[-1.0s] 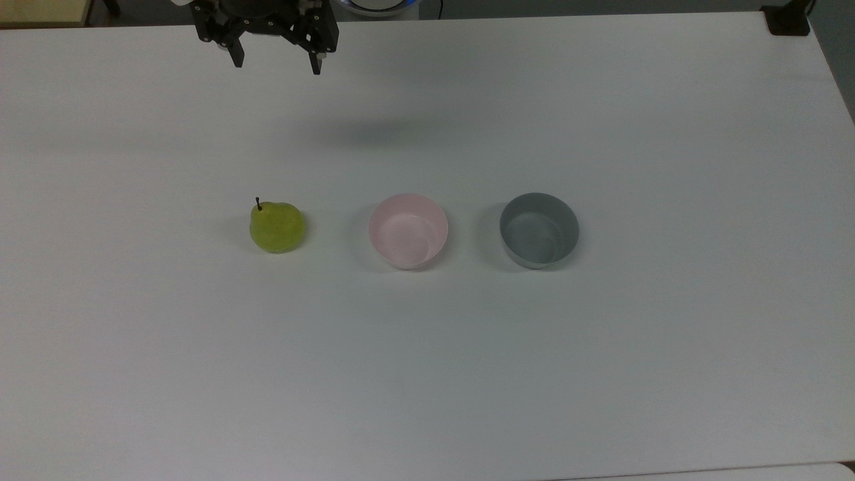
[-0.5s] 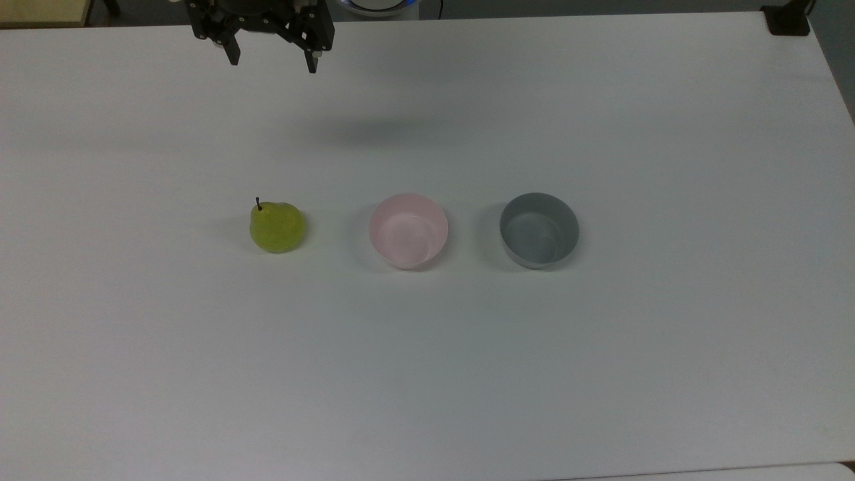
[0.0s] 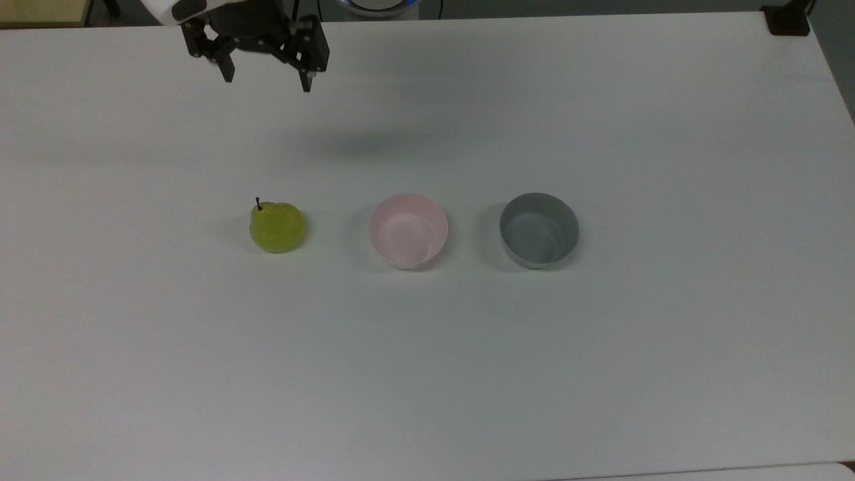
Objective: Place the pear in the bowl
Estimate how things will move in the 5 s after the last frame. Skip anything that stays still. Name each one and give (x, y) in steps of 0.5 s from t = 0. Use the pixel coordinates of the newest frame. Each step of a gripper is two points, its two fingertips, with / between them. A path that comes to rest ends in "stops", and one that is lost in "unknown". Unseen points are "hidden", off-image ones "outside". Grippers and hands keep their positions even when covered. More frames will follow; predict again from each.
green pear: (278, 227) (278, 227) (278, 227) (278, 227) (278, 227) (276, 221) (269, 190) (339, 181) (401, 193) (399, 211) (405, 232)
gripper: (235, 77)/(305, 85) (225, 126)/(294, 136) (227, 175)/(294, 184) (245, 219)/(307, 225) (251, 233)/(310, 235) (249, 232)/(300, 232) (217, 179)/(276, 181) (317, 187)/(375, 184) (379, 195)/(433, 189) (375, 219)/(425, 213) (375, 235)/(433, 231)

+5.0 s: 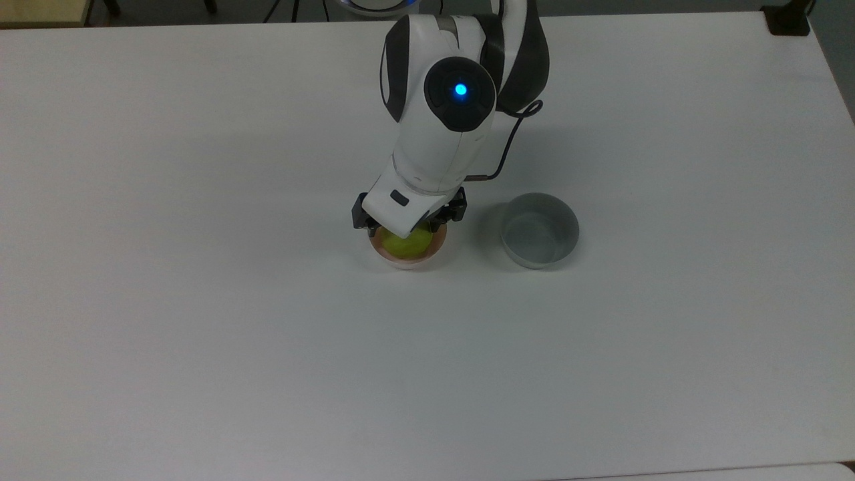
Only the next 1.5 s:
gripper: (376, 235)/(433, 231) (374, 225)/(435, 222) (341, 153)/(410, 152) (280, 121)/(349, 124)

